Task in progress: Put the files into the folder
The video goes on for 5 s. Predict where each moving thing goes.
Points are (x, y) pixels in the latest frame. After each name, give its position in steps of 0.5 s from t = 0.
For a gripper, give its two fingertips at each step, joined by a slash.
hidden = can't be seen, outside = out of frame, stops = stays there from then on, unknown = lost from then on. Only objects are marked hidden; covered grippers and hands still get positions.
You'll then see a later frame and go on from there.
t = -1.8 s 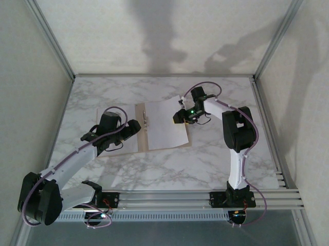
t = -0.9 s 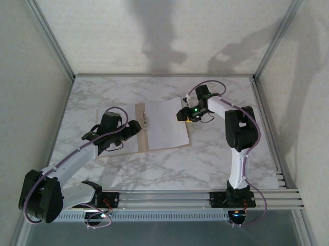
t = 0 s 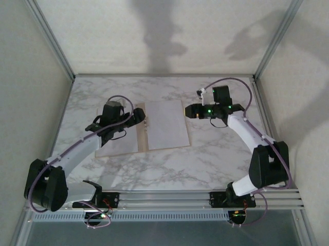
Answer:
robot's left gripper: (127, 120)/(142, 113) (131, 104)/(147, 101) (142, 110)/(155, 108) (144, 113)/(155, 111) (138, 112)/(150, 110) (105, 125)/(121, 118) (101, 141)/(114, 133) (107, 141)/(118, 134) (112, 136)/(122, 131) stops
robot's right gripper: (185, 112)/(192, 112) (186, 122)/(193, 123) (183, 122)/(190, 124) (183, 123)/(190, 125) (182, 122)/(190, 125) (168, 108)/(176, 113) (148, 116)/(157, 119) (144, 122)/(153, 123) (147, 123)/(153, 124) (147, 121)/(153, 121) (149, 120)/(153, 120)

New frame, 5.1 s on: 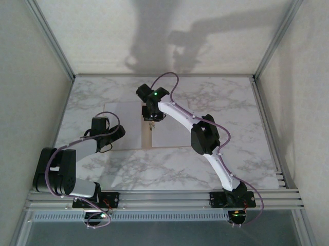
robot's right gripper: (149, 120)/(153, 120) (149, 120)/(152, 120) (150, 120)/(152, 121) (150, 121)/(152, 121) (151, 122)/(152, 122) (152, 123)/(153, 123) (152, 124)/(153, 124) (153, 125)/(153, 125) stops

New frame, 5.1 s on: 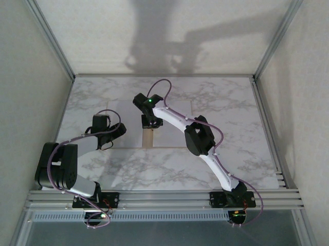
brown clip folder: (149, 124) (149, 124) (149, 124) (149, 124) (150, 124) (150, 124) (151, 124) (156, 123) stops
white paper sheets: (173, 124) (173, 123) (173, 123) (173, 123) (173, 124) (174, 124) (174, 124) (179, 121) stops
robot's left gripper: (113, 134)/(123, 129) (113, 134)/(123, 129) (113, 134)/(123, 129) (113, 134)/(123, 129) (113, 134)/(123, 128) (113, 134)/(123, 128) (113, 134)/(123, 128) (120, 133)/(130, 128) (119, 132)/(132, 125) (105, 136)/(118, 126) (103, 148)/(113, 136)
robot's right gripper: (153, 127)/(153, 127) (153, 128)/(153, 128) (153, 129)/(153, 129) (153, 128)/(153, 128) (153, 128)/(153, 128) (152, 124)/(154, 124) (155, 106)/(161, 105) (176, 121)/(186, 119) (193, 119)/(207, 121) stops

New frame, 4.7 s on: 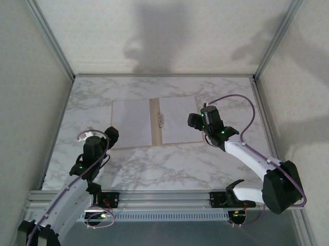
brown clip folder: (157, 122) (157, 122) (157, 122) (157, 122) (157, 122) (157, 121) (156, 121) (146, 117) (132, 113) (134, 112) (141, 112)
white paper sheets: (180, 120) (180, 120) (180, 120) (180, 120) (180, 120) (181, 119) (181, 119) (170, 118) (153, 116) stops
robot's left gripper: (101, 140)/(112, 129) (106, 151)/(116, 139) (109, 149)/(119, 137) (109, 148)/(119, 136) (110, 146)/(116, 135) (114, 145)/(116, 140) (113, 142)/(113, 142) (101, 129)/(101, 129) (93, 116)/(93, 116) (98, 112)/(99, 112) (118, 111)/(119, 111)

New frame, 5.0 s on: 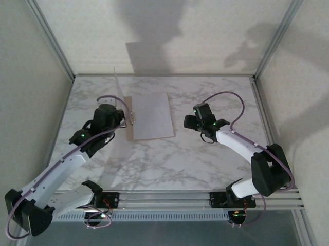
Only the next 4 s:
brown clip folder: (141, 112) (147, 111) (149, 112) (149, 114) stops
robot's left gripper: (119, 111)/(119, 111) (137, 113)/(137, 113) (153, 120)/(155, 120) (162, 126)/(168, 128) (163, 119)/(176, 123) (125, 105)/(144, 104) (75, 126)/(93, 115) (73, 131)/(89, 120) (83, 123)/(101, 116)
robot's right gripper: (188, 121)/(202, 123) (188, 121)/(202, 124) (189, 121)/(203, 124) (190, 121)/(204, 123) (191, 120)/(205, 123) (197, 117)/(215, 122) (211, 115)/(230, 121) (225, 121)/(244, 126) (226, 120)/(243, 126)

